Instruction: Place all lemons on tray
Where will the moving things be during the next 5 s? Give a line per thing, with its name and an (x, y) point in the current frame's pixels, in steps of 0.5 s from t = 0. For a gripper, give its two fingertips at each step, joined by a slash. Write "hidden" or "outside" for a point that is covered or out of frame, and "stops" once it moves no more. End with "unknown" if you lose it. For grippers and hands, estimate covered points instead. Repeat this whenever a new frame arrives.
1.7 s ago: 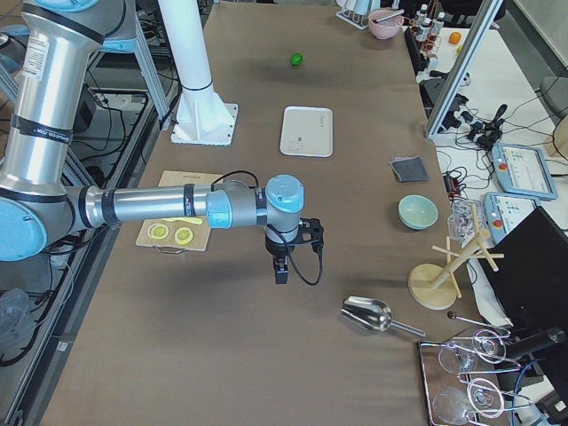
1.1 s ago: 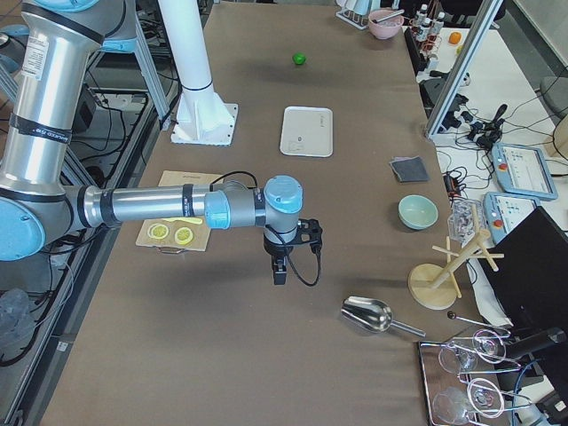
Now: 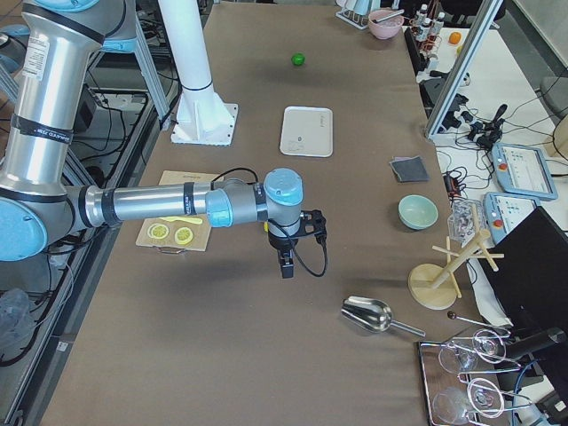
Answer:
green lime: (298, 59) (298, 59) (298, 59) (297, 59) (297, 59) (297, 59) (300, 61) (305, 67) (303, 82) (298, 102) (299, 110)
robot's left gripper: outside (331, 8)/(322, 13) (315, 31)/(308, 34) (302, 44)/(295, 48) (298, 53)/(292, 57) (302, 58)/(296, 63) (301, 62)/(298, 65) (309, 69)/(306, 70) (308, 88)/(306, 88) (300, 111)/(299, 112) (304, 113)/(303, 115)
robot's right gripper: (281, 248)/(286, 275) (286, 225)/(289, 252) (289, 210)/(289, 236) (290, 210)/(289, 236) (290, 211)/(290, 237) (291, 212)/(290, 238) (291, 212)/(290, 238) (291, 212)/(290, 238) (291, 211)/(290, 237) (292, 209)/(292, 235) (294, 206)/(294, 232)

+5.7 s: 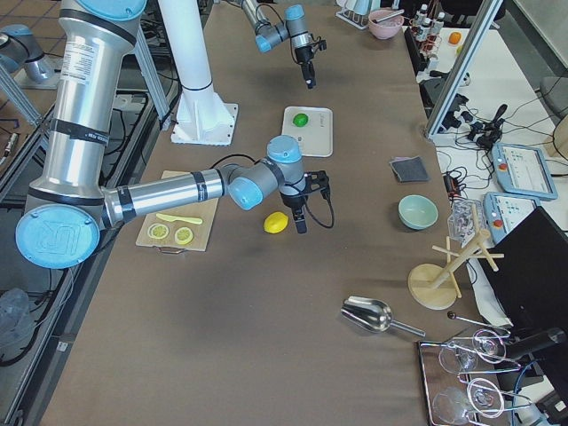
yellow lemon: (276, 223) (276, 223) (276, 223) (276, 223) (284, 209) (296, 189) (303, 157) (312, 141) hidden hidden hidden
robot's right gripper: (297, 209)/(302, 231) (281, 203)/(290, 221) (271, 210)/(281, 227) (269, 217)/(279, 233) (273, 216)/(280, 228) (291, 191)/(295, 202) (304, 146)/(302, 157) (314, 128)/(310, 138) (316, 125)/(312, 140) (321, 143)/(325, 160) (329, 194)/(340, 216)

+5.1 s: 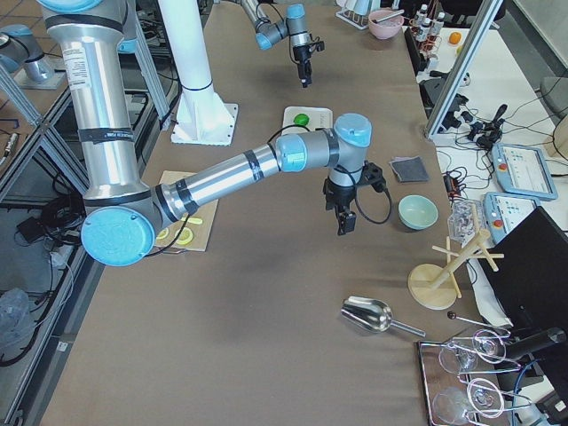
robot's left gripper: (310, 87)/(306, 91) (325, 66)/(319, 71) (342, 22)/(335, 28) outside outside outside outside outside/(307, 0) stops
robot's right gripper: (329, 210)/(341, 232) (303, 258)/(313, 287) (291, 270)/(298, 299) (290, 271)/(297, 301) (289, 271)/(296, 301) (289, 271)/(295, 301) (288, 270)/(294, 300) (287, 271)/(294, 301) (283, 271)/(288, 301) (278, 265)/(283, 295) (277, 265)/(281, 295)

